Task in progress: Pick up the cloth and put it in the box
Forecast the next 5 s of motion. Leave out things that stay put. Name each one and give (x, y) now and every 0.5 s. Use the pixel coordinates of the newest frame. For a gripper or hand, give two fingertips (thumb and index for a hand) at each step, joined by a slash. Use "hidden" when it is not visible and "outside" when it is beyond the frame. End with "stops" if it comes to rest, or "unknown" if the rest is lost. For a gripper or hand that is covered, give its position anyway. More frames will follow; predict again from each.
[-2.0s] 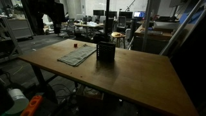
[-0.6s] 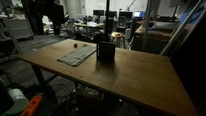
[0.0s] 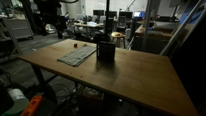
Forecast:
human hand: outside outside (3, 37)/(5, 40) (13, 37)/(17, 40) (16, 45)/(20, 48) (14, 51)/(18, 53) (12, 54)/(16, 56) (10, 57)/(15, 59) (7, 55)/(11, 57) (3, 47)/(5, 49) outside
gripper: (61, 39)/(46, 36) (70, 37)/(58, 35) (77, 35)/(66, 34) (75, 36)/(64, 35) (79, 38)/(70, 38) (85, 45)/(76, 44) (85, 50)/(76, 49) (86, 53)/(77, 53) (85, 55)/(80, 54) (82, 54)/(81, 54) (83, 47)/(83, 47)

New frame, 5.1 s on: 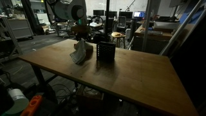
grey cloth: (81, 51) (87, 40) (94, 34) (103, 33) (105, 33) (105, 37) (104, 40) (104, 44) (104, 46) (102, 47) (100, 47)
black perforated box: (106, 52) (106, 52) (106, 52) (106, 52) (106, 52) (106, 52) (106, 52) (106, 52) (105, 52) (104, 52) (101, 52)
gripper: (84, 45)/(84, 45) (89, 33)/(89, 33) (96, 27)/(96, 27) (106, 26)/(106, 26) (108, 27)/(108, 27) (108, 33)/(108, 33) (110, 38)/(110, 38) (109, 43)/(109, 43) (105, 48)/(105, 48) (103, 49)/(103, 49) (101, 51)/(101, 51)

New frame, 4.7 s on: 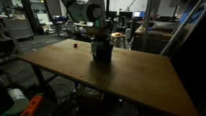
gripper: (102, 49)/(102, 49) (101, 51)/(101, 51) (101, 52)/(101, 52) (102, 51)/(99, 50) (106, 47)/(97, 46) (107, 43)/(97, 42) (106, 39)/(96, 38) (103, 35)/(93, 34) (95, 39)/(86, 37) (89, 42)/(81, 38) (86, 44)/(78, 39)

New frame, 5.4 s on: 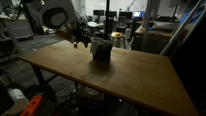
gripper: (86, 47)/(78, 43) (89, 48)/(81, 44) (91, 53)/(84, 49) (93, 56)/(86, 51) (95, 52)/(88, 48) (98, 50)/(91, 45) (98, 50)/(92, 46) (97, 49)/(93, 47) (97, 49)/(92, 47) (95, 48)/(91, 45) (95, 44)/(90, 42)

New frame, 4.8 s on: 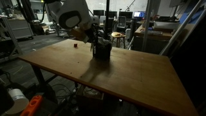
gripper: (95, 45)/(91, 43) (95, 43)/(90, 41) (94, 46)/(89, 44) (94, 47)/(88, 44) (94, 49)/(86, 45) (94, 50)/(86, 45) (94, 49)/(87, 45) (93, 49)/(90, 48) (92, 47)/(91, 47) (94, 40)/(94, 40) (96, 38)/(96, 38)

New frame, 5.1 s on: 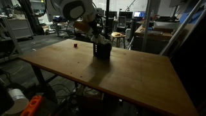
human hand: outside outside (1, 46)/(3, 48) (3, 49)/(6, 51) (3, 50)/(7, 52) outside outside outside outside outside outside
gripper: (96, 38)/(96, 38) (96, 39)/(96, 38) (97, 39)/(97, 38) (102, 41)/(101, 40) (102, 43)/(102, 43) (102, 43)/(102, 43) (103, 42)/(98, 40) (105, 39)/(97, 37) (104, 38)/(96, 36) (100, 33)/(97, 33) (98, 31)/(98, 31)

